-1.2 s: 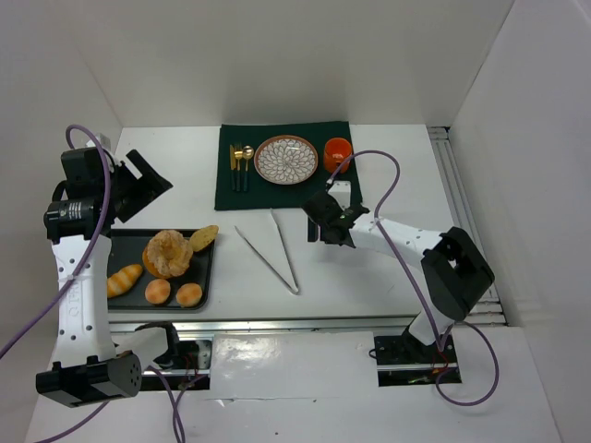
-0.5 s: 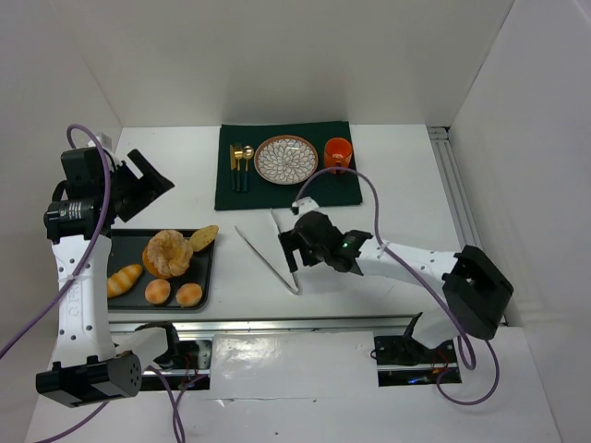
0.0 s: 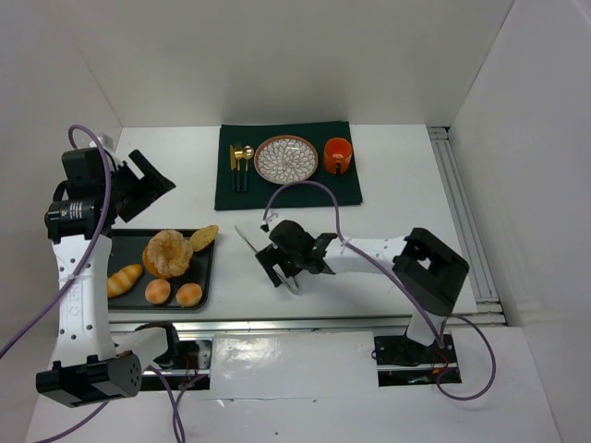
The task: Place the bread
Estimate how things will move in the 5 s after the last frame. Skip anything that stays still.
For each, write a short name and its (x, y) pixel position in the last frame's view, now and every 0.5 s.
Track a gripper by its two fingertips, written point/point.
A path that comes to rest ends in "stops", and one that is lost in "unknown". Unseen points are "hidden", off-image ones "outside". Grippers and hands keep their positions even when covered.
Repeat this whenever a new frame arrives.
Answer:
metal tongs: (274, 255) (273, 250) (256, 246) (225, 248) (218, 255) (215, 258) (211, 255) (212, 256) (213, 260) (218, 250) (226, 230)
large round golden bread: (168, 254) (168, 254) (168, 254) (168, 254) (168, 254) (168, 254) (167, 254) (167, 253) (165, 255) (171, 249) (181, 239)
robot's left gripper: (149, 202)/(172, 184) (148, 202)/(172, 184) (139, 201)/(164, 182) (136, 201)/(161, 181) (137, 203)/(161, 183) (137, 204)/(162, 184) (137, 204)/(161, 184) (137, 204)/(162, 184) (138, 205)/(163, 185) (138, 205)/(163, 185) (124, 186)/(150, 166)
robot's right gripper: (272, 277)/(295, 260) (270, 257)/(282, 251) (241, 245)/(251, 238) (218, 258)/(230, 248) (215, 265)/(228, 255) (209, 267)/(221, 258) (205, 263)/(218, 255) (208, 262)/(222, 254) (210, 269)/(220, 263) (214, 262)/(219, 259) (220, 235)/(226, 233)

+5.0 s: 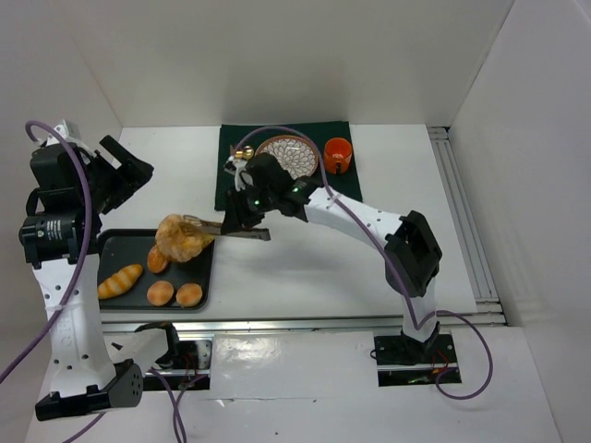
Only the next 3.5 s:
metal tongs: (226, 229) (270, 187) (314, 151) (311, 150) (313, 160) (309, 205) (299, 241) (292, 252)
large round golden bread: (182, 238) (234, 185) (284, 140) (284, 151) stops
robot's left gripper: (124, 186)/(150, 166) (128, 192)/(153, 172) (134, 199)/(158, 179) (135, 200)/(160, 180) (139, 202)/(163, 182) (141, 202)/(164, 184) (144, 205)/(167, 186) (157, 214)/(181, 195)
robot's right gripper: (223, 230)/(228, 228) (279, 157)/(285, 157) (309, 149)/(315, 150) (306, 160)/(315, 162) (305, 139)/(319, 141) (307, 213)/(322, 210) (284, 246)/(310, 238) (310, 207)/(341, 207)

